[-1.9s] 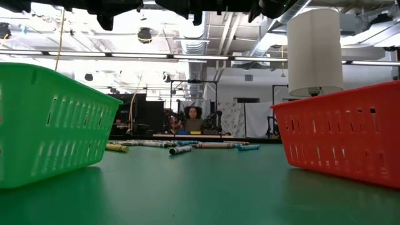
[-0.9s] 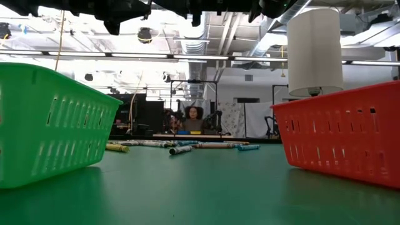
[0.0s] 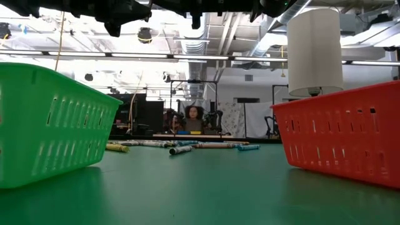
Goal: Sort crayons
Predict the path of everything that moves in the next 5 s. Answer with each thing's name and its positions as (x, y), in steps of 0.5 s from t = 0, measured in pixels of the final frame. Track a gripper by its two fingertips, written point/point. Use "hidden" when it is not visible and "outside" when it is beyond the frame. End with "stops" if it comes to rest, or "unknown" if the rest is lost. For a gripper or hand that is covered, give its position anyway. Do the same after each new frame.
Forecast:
dark crayon: (150, 6) (152, 14) (139, 42) (64, 49) (10, 61) (1, 72) hidden hidden hidden hidden hidden
robot's left gripper: (152, 12)/(152, 12) (148, 36)/(148, 30) (121, 30)/(126, 23) (111, 18)/(115, 9) (111, 18)/(115, 10) (111, 19)/(115, 11) (111, 19)/(115, 11) (111, 20)/(115, 12) (111, 20)/(115, 12) (111, 20)/(115, 13) (110, 22)/(114, 16)
robot's right gripper: outside/(152, 0) (153, 4)/(153, 4) (146, 36)/(146, 36) (68, 51)/(68, 51) outside outside outside outside outside outside (28, 64)/(33, 66)

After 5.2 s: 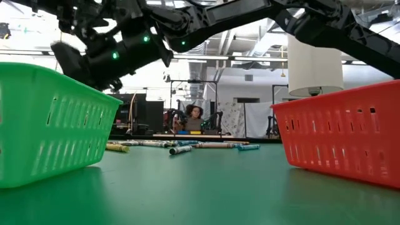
robot's left gripper: (110, 24)/(114, 18) (110, 24)/(114, 17) (110, 24)/(114, 17) (104, 49)/(108, 45) (88, 83)/(92, 77) (72, 104)/(72, 103) (49, 111)/(49, 111) (33, 109)/(33, 109) (34, 89)/(34, 89) (22, 101)/(22, 101) (8, 111)/(8, 111)
robot's right gripper: (52, 90)/(57, 91) (47, 100)/(52, 100) (29, 92)/(35, 93) (29, 85)/(34, 86) (103, 13)/(106, 15) (119, 7)/(121, 10) (121, 9)/(123, 12) (121, 9)/(122, 11) (124, 12)/(125, 15) (127, 16)/(129, 18) (125, 9)/(127, 12)

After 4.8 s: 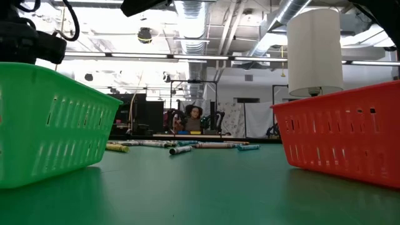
robot's left gripper: (14, 111)/(14, 111) outside outside (23, 89)/(23, 89) (13, 103)/(13, 103) outside (70, 46)/(70, 46) (110, 74)/(110, 74) (125, 111)/(128, 109) (132, 136)/(136, 137) (131, 149)/(135, 149)
robot's right gripper: (125, 10)/(127, 13) (128, 12)/(129, 14) (129, 12)/(130, 14) (129, 12)/(130, 15) (130, 12)/(131, 14) (130, 10)/(131, 12) (154, 46)/(155, 47) (184, 47)/(185, 48) (200, 35)/(201, 36) stops

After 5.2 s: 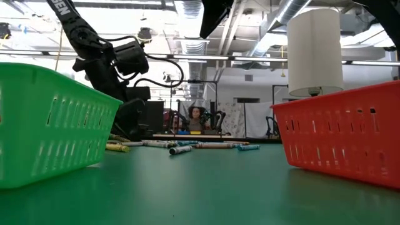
brown crayon: (118, 138) (121, 142) (123, 142) (125, 117) (128, 54) (130, 16) hidden hidden hidden hidden hidden
robot's left gripper: (127, 150)/(131, 150) (128, 149)/(132, 149) (125, 151)/(125, 151) (135, 136)/(135, 136) (151, 64)/(151, 64) outside outside outside outside outside outside
robot's right gripper: (202, 36)/(203, 37) (202, 37)/(203, 38) (201, 35)/(202, 36) (198, 31)/(199, 32) (184, 16)/(186, 17) outside outside outside outside outside outside

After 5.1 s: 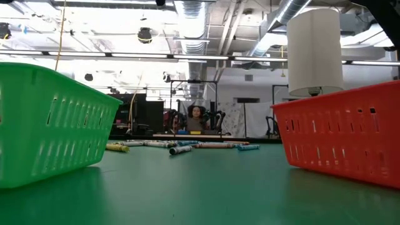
brown crayon: hidden hidden (125, 7) (125, 20) (83, 29) (14, 39) hidden hidden hidden hidden hidden
robot's left gripper: outside outside outside (112, 5)/outside (113, 3)/outside (113, 3)/outside (113, 6)/outside (113, 7)/outside (113, 7)/outside (110, 24)/(110, 14) (140, 49)/(142, 41)
robot's right gripper: outside outside (120, 4)/(120, 4) (115, 34)/(115, 34) (85, 38)/(85, 38) outside outside outside outside (108, 59)/(115, 58) (193, 12)/(196, 14)

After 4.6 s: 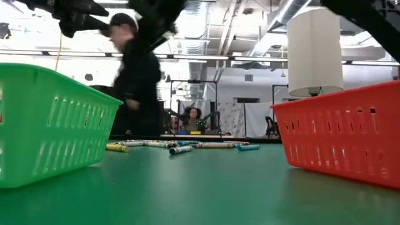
orange crayon: (214, 146) (214, 146) (214, 146) (214, 146) (214, 146) (213, 146) (213, 146) (212, 146) (213, 146) (212, 146) (198, 136)
robot's left gripper: (110, 28)/(111, 17) (150, 53)/(152, 45) (188, 90)/(192, 84) (161, 45)/(161, 36) (120, 9)/outside (110, 14)/(108, 0) (110, 17)/(107, 4) (109, 19)/(107, 6) stops
robot's right gripper: (135, 56)/(140, 56) (203, 8)/(206, 10) (224, 14)/(226, 14) (223, 84)/(225, 82) (209, 140)/(209, 137) (206, 143)/(206, 139) (197, 138)/(197, 135) (194, 137)/(194, 135) (197, 149)/(197, 146) (199, 156)/(200, 156) (178, 129)/(178, 129)

